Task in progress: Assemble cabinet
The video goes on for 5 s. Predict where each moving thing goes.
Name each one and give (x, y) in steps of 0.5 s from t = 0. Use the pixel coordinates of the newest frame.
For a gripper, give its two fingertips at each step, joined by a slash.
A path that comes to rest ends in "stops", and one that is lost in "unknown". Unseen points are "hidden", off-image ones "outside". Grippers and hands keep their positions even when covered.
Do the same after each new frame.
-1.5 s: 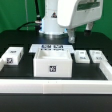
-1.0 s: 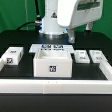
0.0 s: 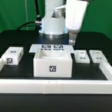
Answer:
white cabinet body: (53, 63) (53, 63) (53, 63) (53, 63) (53, 63) (53, 63) (53, 63) (54, 64) (55, 65) (68, 69) (79, 70)
gripper: (72, 44)/(74, 38) (65, 46)/(63, 39) (64, 47)/(62, 40) (63, 51)/(61, 44) (61, 53)/(60, 45) (61, 56)/(60, 48) (61, 53)/(61, 51) (61, 53)/(61, 53) (62, 53)/(62, 53) (74, 57)/(74, 56) (79, 57)/(79, 57)

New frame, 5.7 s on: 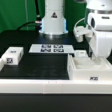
white cabinet door with handle: (98, 57) (98, 57) (98, 57) (98, 57) (98, 57) (98, 57) (98, 57) (98, 57) (98, 56) (98, 56) (96, 54)
gripper: (94, 60)/(92, 58) (95, 64)/(90, 55) (97, 61)/(91, 52) (99, 51)/(94, 44) (102, 48)/(98, 42) (104, 50)/(101, 43) (102, 52)/(99, 45) (100, 58)/(98, 51) (99, 56)/(98, 54) (99, 55)/(99, 55) (98, 49)/(98, 48)

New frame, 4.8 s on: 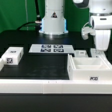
white cabinet door with handle: (98, 55) (94, 52) (90, 50) (90, 49) (90, 50) (89, 51) (89, 50) (91, 50) stops
gripper: (98, 53)/(98, 52) (92, 48)/(92, 47) (90, 48)/(90, 48) (90, 48)/(90, 47) (90, 49)/(90, 48) (89, 49)/(89, 49) (89, 48)/(89, 48) (90, 48)/(90, 47) stops

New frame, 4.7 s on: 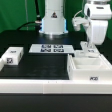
white cabinet door with handle: (90, 49) (90, 50) (91, 50) (92, 53) (95, 57) (95, 59) (96, 61) (98, 63) stops
gripper: (90, 48)/(90, 47) (90, 48)/(90, 47) (90, 48)/(90, 47) (92, 51)/(91, 51) (94, 55)/(93, 55) (94, 56)/(94, 56) (96, 61)/(96, 61) (97, 62)/(96, 60) (99, 67)/(94, 56) (100, 58)/(94, 48) (99, 50)/(94, 42)

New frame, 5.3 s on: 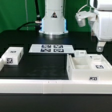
white cabinet door with handle: (82, 57) (82, 57) (82, 57) (82, 57) (82, 57) (82, 57) (82, 57) (82, 52) (79, 47) (77, 46) (77, 47)
gripper: (99, 50)/(94, 42) (96, 48)/(93, 41) (93, 48)/(91, 41) (88, 52)/(86, 44) (85, 56)/(83, 48) (84, 57)/(83, 49) (83, 54)/(83, 53) (83, 54)/(83, 53) (81, 41)/(81, 41) (77, 41)/(77, 40) (78, 43)/(78, 42)

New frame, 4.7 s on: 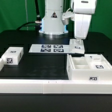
white cabinet door with handle: (77, 46) (77, 48) (77, 49) (77, 49) (77, 50) (77, 50) (76, 50) (76, 50) (77, 50) stops
gripper: (78, 42)/(78, 42) (78, 44)/(78, 43) (79, 46)/(79, 45) (79, 46)/(79, 45) (78, 46)/(78, 45) (78, 46)/(78, 45) (78, 46)/(78, 45) (78, 46)/(78, 45) (79, 47)/(79, 46) (79, 46)/(79, 46) (78, 46)/(78, 46)

